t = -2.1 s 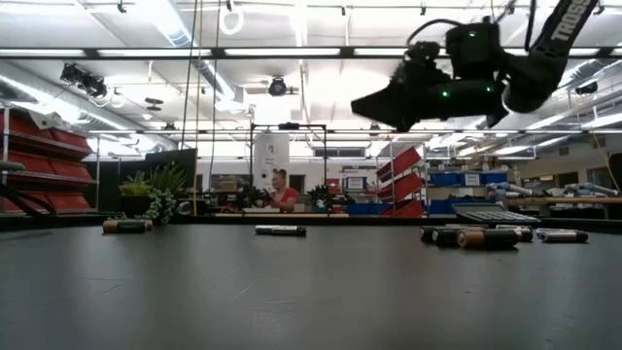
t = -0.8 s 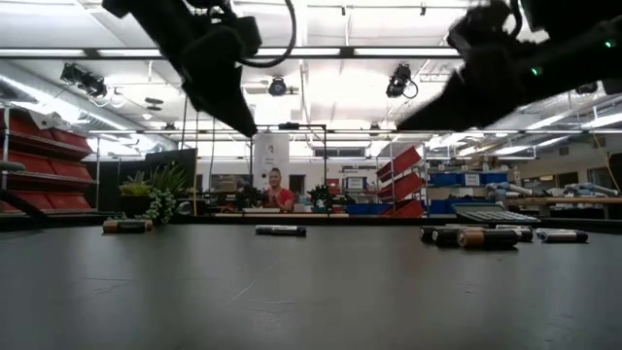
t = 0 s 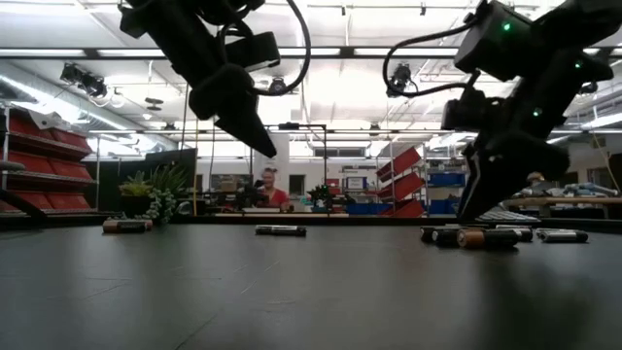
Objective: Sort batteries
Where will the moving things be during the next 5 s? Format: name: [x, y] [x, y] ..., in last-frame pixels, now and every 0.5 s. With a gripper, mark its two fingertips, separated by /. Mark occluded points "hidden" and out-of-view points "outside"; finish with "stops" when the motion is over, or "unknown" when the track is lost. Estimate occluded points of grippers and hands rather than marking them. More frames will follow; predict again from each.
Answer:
black and silver battery: [461, 229] [461, 229] [416, 207] [367, 129] [346, 66] hidden hidden hidden [282, 89] hidden hidden
left gripper: [272, 157]/[275, 153] [280, 150]/[283, 146] [288, 147]/[290, 142] [303, 123]/[305, 117] [341, 103]/[348, 93] [365, 87]/[369, 72] [367, 74]/[367, 64] [351, 76]/[351, 70] [284, 92]/[285, 87] outside outside
right gripper: [464, 224]/[458, 218] [454, 230]/[450, 227] [402, 205]/[399, 201] [352, 120]/[351, 115] [334, 51]/[334, 46] [335, 39]/[336, 34] [334, 51]/[334, 45] [338, 66]/[338, 57] [365, 75]/[363, 66] [367, 76]/[365, 68] [369, 76]/[367, 70]

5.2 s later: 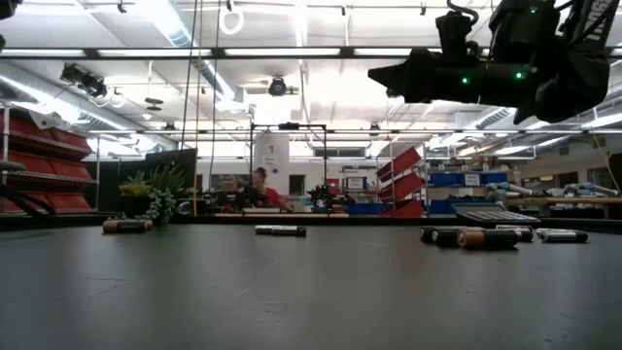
left gripper: outside outside [149, 117]/[155, 111] [168, 117]/[174, 111] [193, 118]/[198, 111] [186, 110]/[192, 101] [187, 106]/[193, 98] [188, 102]/[193, 94] [177, 99]/[184, 91] [166, 105]/[174, 95] [168, 101]/[176, 92]
right gripper: [369, 77]/[368, 71] [365, 93]/[365, 89] [403, 161]/[400, 158] [478, 189]/[474, 186] [561, 203]/[555, 200] outside outside outside outside outside outside

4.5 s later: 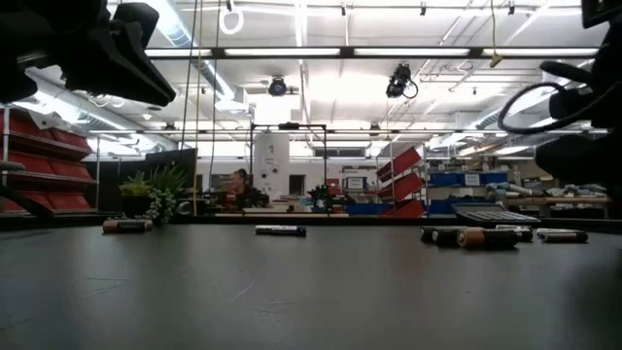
left gripper: [166, 105]/[174, 95] [168, 101]/[176, 92] [169, 99]/[178, 90] [168, 101]/[177, 92] [163, 109]/[173, 98] [164, 108]/[174, 98] [166, 104]/[176, 94] [165, 107]/[174, 97] [230, 83]/[235, 76] [257, 97]/[260, 92] [273, 104]/[276, 100]

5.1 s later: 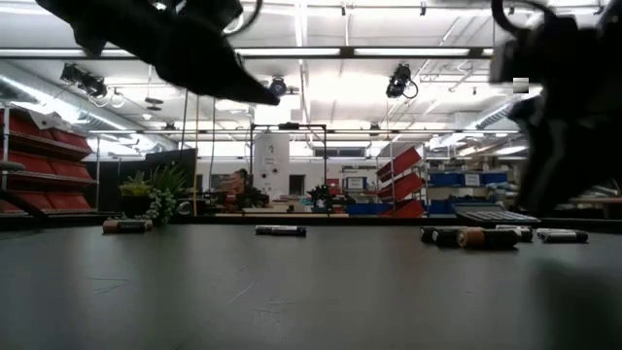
black and copper battery: [488, 238] [488, 238] [492, 239] [493, 240] [451, 213] [377, 144] [338, 90] [306, 71] [193, 93] hidden hidden
left gripper: [276, 105]/[279, 100] [278, 102]/[282, 95] [275, 109]/[279, 102] [275, 109]/[279, 102] [283, 122]/[286, 112] [309, 124]/[309, 108] [329, 87]/[330, 71] [310, 70]/[313, 59] [195, 96]/[203, 80] outside outside
right gripper: [535, 216]/[514, 207] [499, 242]/[482, 229] [510, 249]/[492, 238] [511, 249]/[499, 241] [469, 223]/[459, 216] [393, 157]/[387, 148] [349, 106]/[344, 95] [335, 87]/[330, 77] [338, 114]/[334, 107] [328, 124]/[325, 119] [318, 125]/[316, 121]

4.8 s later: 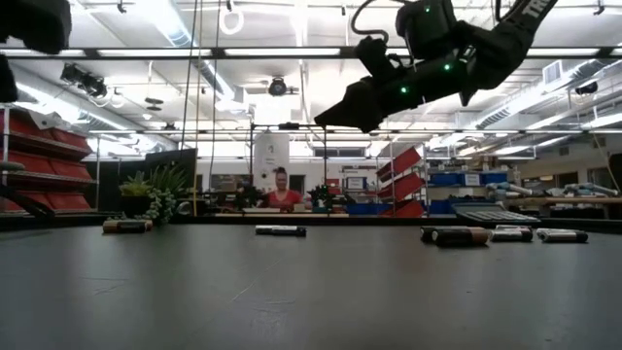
silver battery: [270, 229] [270, 229] [270, 229] [270, 229] [270, 229] [269, 229] [262, 228] [255, 227] [252, 226] [249, 226] [247, 226]
left gripper: outside [71, 131]/[66, 128] [150, 130]/[149, 126] [246, 143]/[250, 139] [262, 210]/[271, 204] [258, 225]/[265, 221] [242, 173]/[248, 169] [225, 121]/[230, 117] [237, 155]/[242, 151] [249, 189]/[253, 185] [260, 223]/[264, 220]
right gripper: [317, 123]/[315, 119] [320, 128]/[318, 124] [340, 145]/[338, 140] [364, 145]/[362, 140] [340, 109]/[336, 101] [348, 116]/[344, 108] [345, 111]/[341, 103] [342, 107]/[338, 97] [349, 116]/[346, 106] [356, 125]/[353, 115] [363, 134]/[361, 123]

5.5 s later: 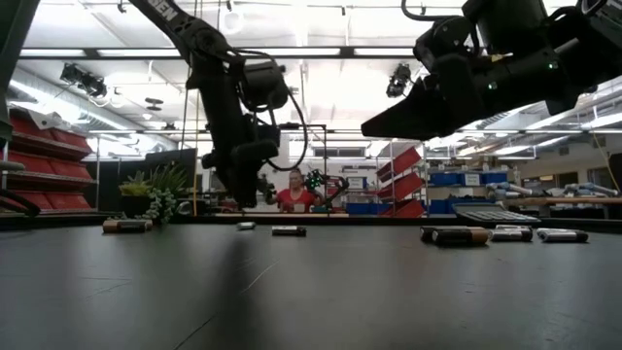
silver battery: [246, 226] [249, 226] [245, 226] [243, 226] [210, 197] [105, 110] hidden hidden hidden hidden hidden
left gripper: [244, 207]/[254, 205] [247, 209]/[261, 211] [242, 221]/[253, 224] [240, 229]/[246, 229] [201, 199]/[206, 198] [87, 107]/[93, 105] outside outside outside outside outside
right gripper: [364, 136]/[362, 125] [366, 123]/[363, 115] [366, 119]/[363, 110] [366, 118]/[363, 110] [369, 124]/[366, 116] [378, 142]/[373, 134] [366, 78]/[362, 69] [364, 62]/[362, 49] [363, 71]/[360, 57] [370, 137]/[365, 123] [437, 161]/[432, 153]

